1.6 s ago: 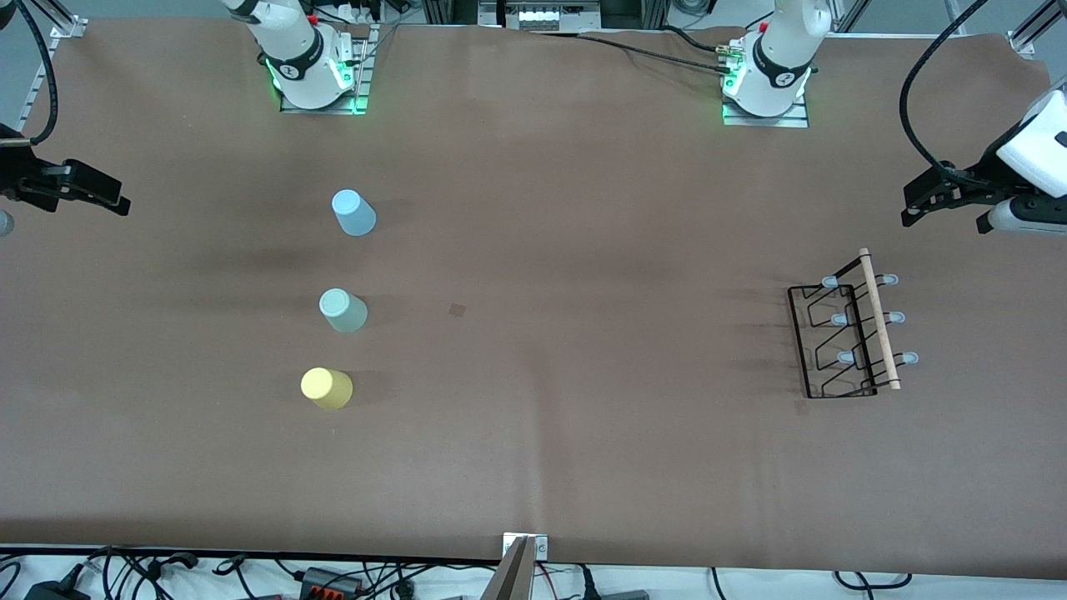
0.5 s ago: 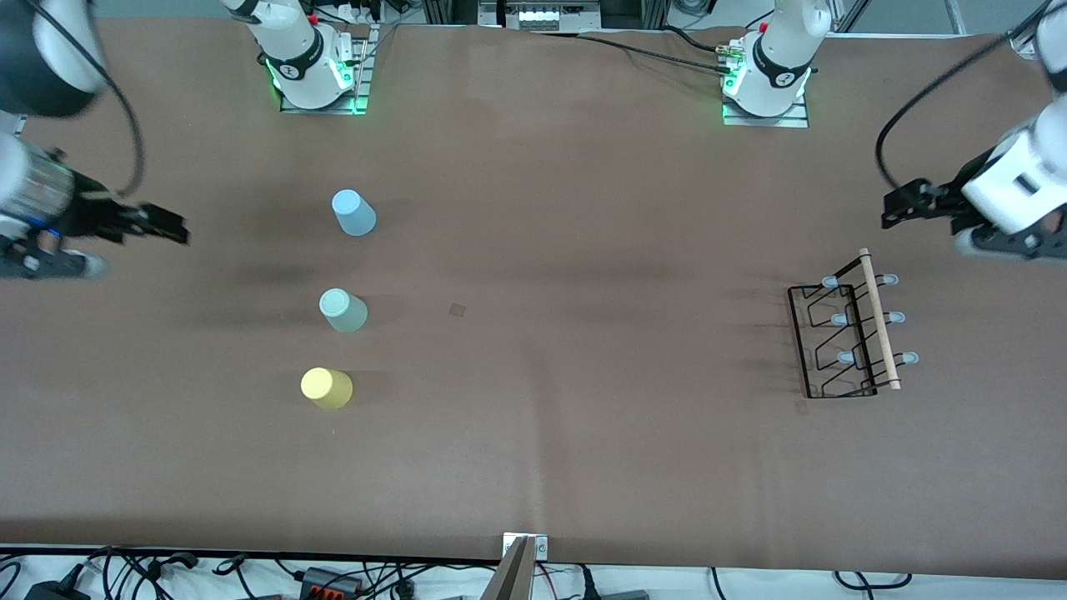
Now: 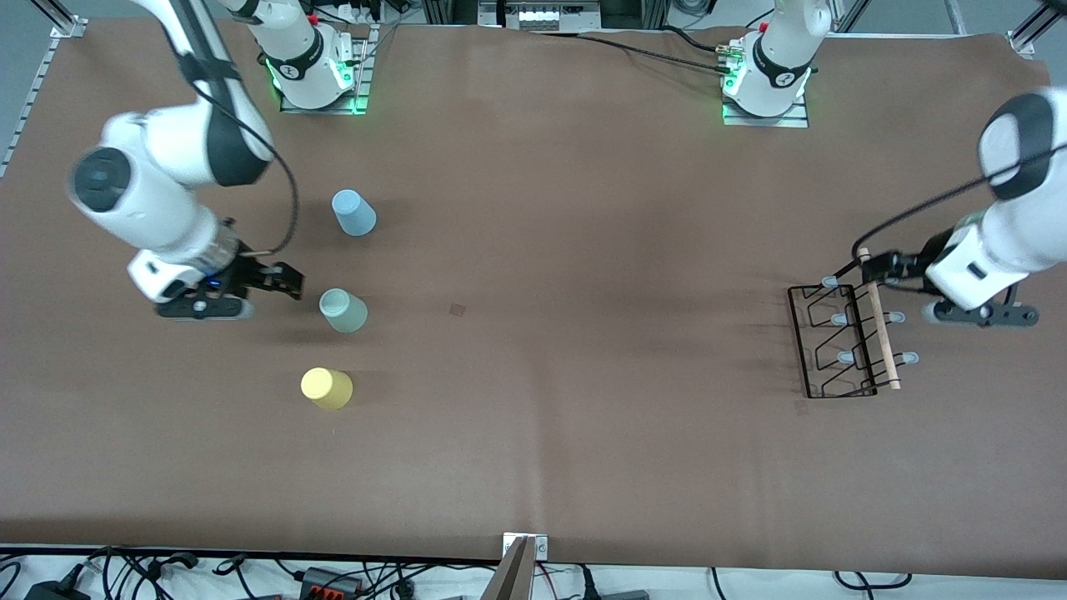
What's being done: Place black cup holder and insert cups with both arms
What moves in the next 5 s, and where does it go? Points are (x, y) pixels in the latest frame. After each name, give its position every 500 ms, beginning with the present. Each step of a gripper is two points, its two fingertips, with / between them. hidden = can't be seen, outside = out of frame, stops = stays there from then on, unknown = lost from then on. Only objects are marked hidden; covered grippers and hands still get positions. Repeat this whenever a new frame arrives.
black wire cup holder with wooden handle: (847, 330) (846, 330) (844, 330) (809, 321) (734, 302) (648, 287) (579, 286) (555, 281) stops
pale green cup: (343, 310) (343, 310) (343, 310) (342, 310) (339, 311) (313, 293) (287, 264) (322, 245) (416, 216) (500, 192) (514, 209)
robot's left gripper: (866, 280)/(922, 283) (847, 311)/(896, 313) (863, 313)/(879, 313) (863, 305)/(872, 306) (776, 285)/(785, 286) (659, 259)/(669, 260) (589, 256)/(598, 257) (581, 259)/(592, 259) (657, 286)/(693, 287) (801, 292)/(865, 298) (876, 277)/(941, 284)
robot's right gripper: (249, 297)/(298, 297) (292, 311)/(337, 311) (305, 314)/(348, 313) (317, 312)/(358, 311) (322, 315)/(352, 314) (277, 292)/(312, 289) (255, 262)/(292, 257) (261, 253)/(297, 248) (346, 219)/(381, 222) (485, 182)/(517, 191) (494, 199)/(525, 207)

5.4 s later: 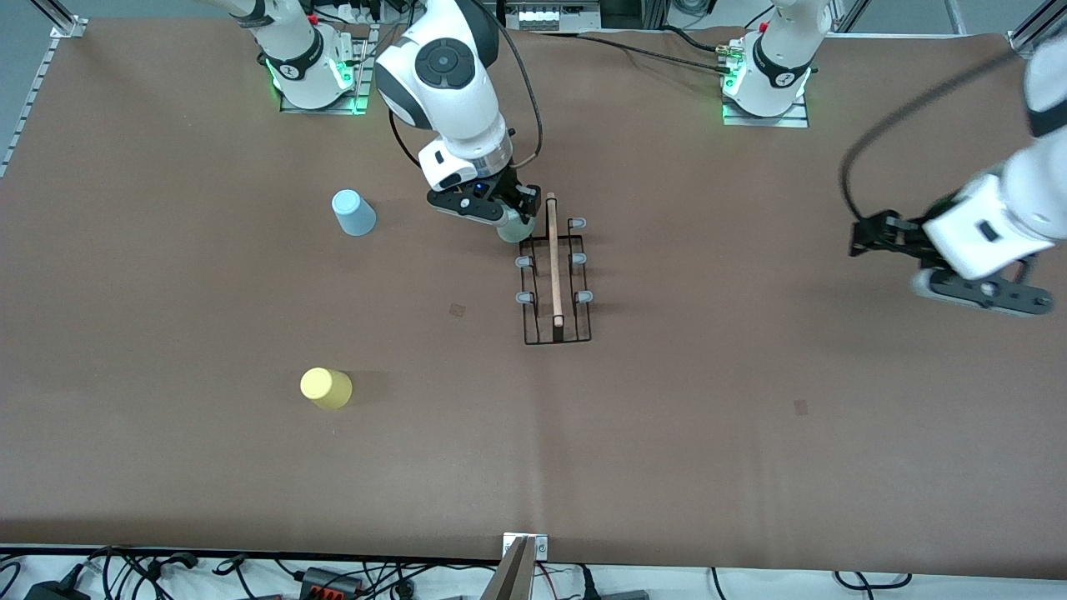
pale green cup: (514, 220) (517, 242) stops
yellow cup: (327, 388) (327, 388) (327, 388) (327, 388) (327, 388) (328, 388) (324, 388) (431, 321) (492, 288) (509, 286) (524, 287)
robot's left gripper: (856, 250)/(920, 263) (891, 216)/(961, 226) (891, 210)/(957, 217) (884, 207)/(950, 215) (897, 217)/(963, 223) (892, 219)/(958, 226) (887, 221)/(954, 227) (891, 223)/(959, 230) (890, 227)/(957, 233) (875, 224)/(938, 232) (880, 219)/(944, 229)
robot's right gripper: (494, 212)/(526, 220) (487, 220)/(529, 232) (363, 296)/(410, 304) (281, 355)/(328, 354) (292, 379)/(338, 377) (299, 390)/(342, 387) (299, 392)/(332, 389) (402, 314)/(437, 318) (477, 276)/(512, 279) (498, 280)/(533, 281) (503, 286)/(538, 286)

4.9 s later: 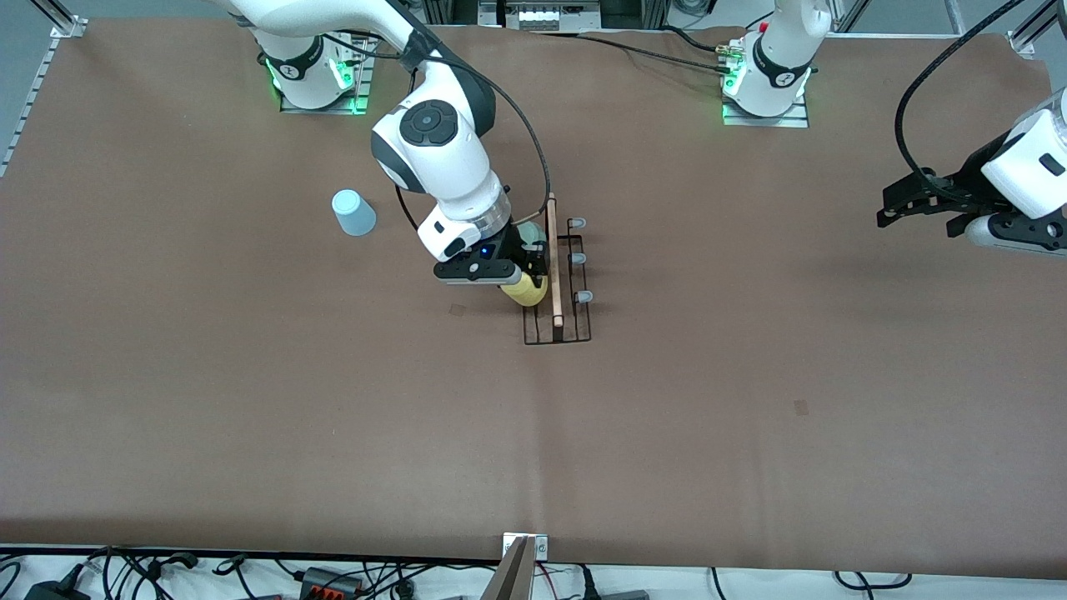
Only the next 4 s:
yellow cup: (523, 285) (528, 301) (530, 310) stops
robot's left gripper: (881, 221)/(945, 231) (879, 209)/(943, 218) (870, 227)/(939, 239) (867, 238)/(935, 250) (865, 237)/(933, 249) (866, 237)/(934, 249) (865, 236)/(933, 248) (867, 232)/(935, 244) (878, 226)/(947, 237)
robot's right gripper: (503, 285)/(538, 285) (496, 286)/(543, 286) (471, 295)/(520, 298) (304, 289)/(362, 295) (69, 240)/(135, 252) (19, 220)/(87, 234) (45, 219)/(115, 227) (38, 214)/(108, 222) (53, 209)/(121, 215)

